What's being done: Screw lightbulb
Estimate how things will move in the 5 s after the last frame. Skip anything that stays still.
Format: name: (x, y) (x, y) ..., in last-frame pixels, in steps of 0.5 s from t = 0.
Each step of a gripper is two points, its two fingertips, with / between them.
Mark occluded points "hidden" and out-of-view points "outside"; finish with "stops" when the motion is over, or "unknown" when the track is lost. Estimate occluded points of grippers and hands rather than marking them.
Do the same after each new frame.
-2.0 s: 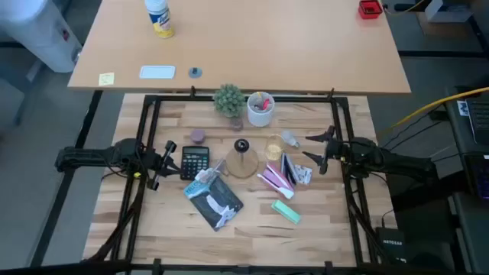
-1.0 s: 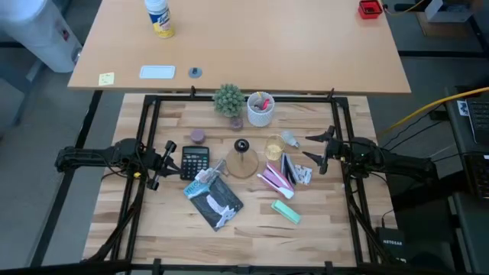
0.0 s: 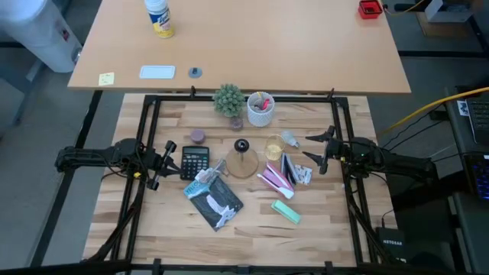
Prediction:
robot's left gripper: (184, 174)/(184, 174) (184, 173)/(184, 173) (163, 161)/(163, 161) (134, 150)/(134, 150) (155, 131)/(155, 131) (205, 117)/(205, 117) (236, 96)/(236, 96) (247, 110)/(247, 110) (245, 129)/(245, 129) (244, 127)/(244, 127) (238, 123)/(241, 127)

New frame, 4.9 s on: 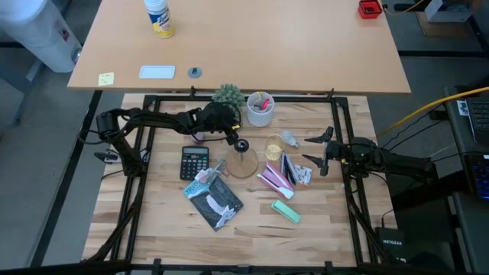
robot's left gripper: (239, 123)/(241, 127) (232, 115)/(236, 121) (225, 141)/(227, 147) (238, 153)/(240, 159) (247, 148)/(250, 155) (245, 143)/(245, 144) (246, 142)/(247, 143) (247, 153)/(248, 155) (245, 153)/(246, 155) (247, 148)/(250, 152) (246, 145)/(249, 150)
robot's right gripper: (302, 155)/(304, 141) (302, 156)/(304, 141) (302, 156)/(304, 141) (302, 156)/(304, 141) (302, 156)/(304, 141) (302, 156)/(304, 141) (302, 156)/(304, 141) (302, 156)/(304, 141) (302, 156)/(304, 141) (302, 156)/(304, 142) (304, 142)/(309, 132)

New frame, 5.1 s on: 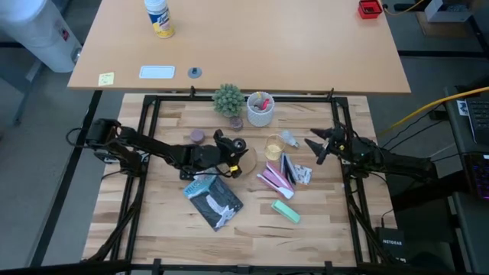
robot's left gripper: (246, 145)/(249, 150) (242, 143)/(245, 147) (246, 144)/(249, 148) (238, 145)/(241, 149) (231, 148)/(234, 152) (231, 157)/(234, 163) (231, 163)/(233, 168) stops
robot's right gripper: (305, 140)/(311, 130) (305, 139)/(311, 130) (305, 139)/(311, 130) (304, 141)/(310, 132) (305, 139)/(312, 130) (304, 139)/(312, 133) (298, 139)/(307, 132) (296, 135)/(304, 127) (301, 140)/(308, 135) (296, 144)/(302, 138) (293, 145)/(300, 137)

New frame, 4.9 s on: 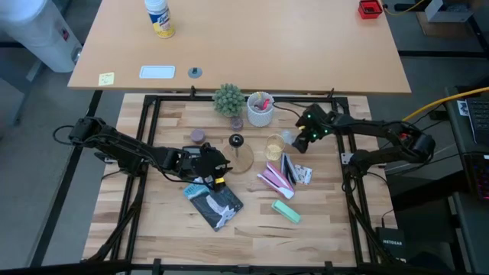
white light bulb: (290, 138) (290, 137) (290, 137) (290, 135) (291, 131) (293, 123) (294, 115) (291, 105) (289, 108) (272, 124) (250, 131)
robot's left gripper: (230, 163)/(233, 168) (230, 163)/(232, 168) (230, 163)/(232, 168) (229, 163)/(232, 168) (229, 163)/(232, 168) (229, 163)/(232, 168) (230, 163)/(232, 168) (233, 162)/(235, 167) (239, 155)/(241, 161) (230, 138)/(233, 144) (229, 131)/(233, 136)
robot's right gripper: (293, 146)/(299, 138) (294, 147)/(301, 138) (294, 145)/(298, 138) (294, 143)/(298, 138) (293, 138)/(297, 134) (293, 131)/(297, 126) (292, 124)/(296, 120) (286, 114)/(288, 109) (285, 112)/(286, 106) (266, 132)/(266, 125) (245, 138)/(244, 130)

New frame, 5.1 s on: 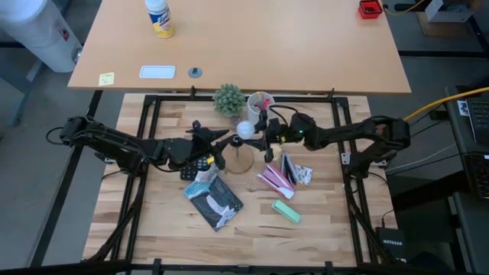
robot's left gripper: (229, 131)/(233, 136) (229, 131)/(233, 136) (229, 131)/(233, 136) (228, 134)/(231, 139) (228, 138)/(231, 143) (230, 133)/(233, 139) (230, 120)/(234, 125) (237, 125)/(240, 130) stops

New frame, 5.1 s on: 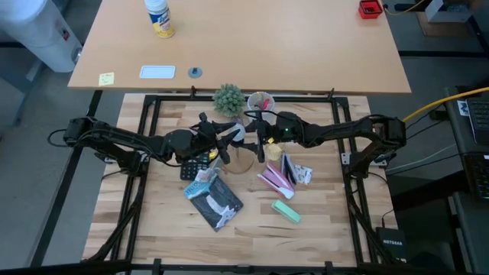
robot's right gripper: (237, 144)/(237, 131) (243, 143)/(243, 130) (246, 136)/(247, 124) (246, 130)/(247, 126) (246, 133)/(246, 129) (246, 135)/(246, 125) (244, 130)/(245, 120) (244, 128)/(245, 118) (244, 125)/(245, 115) (241, 128)/(241, 118) (240, 130)/(241, 121)

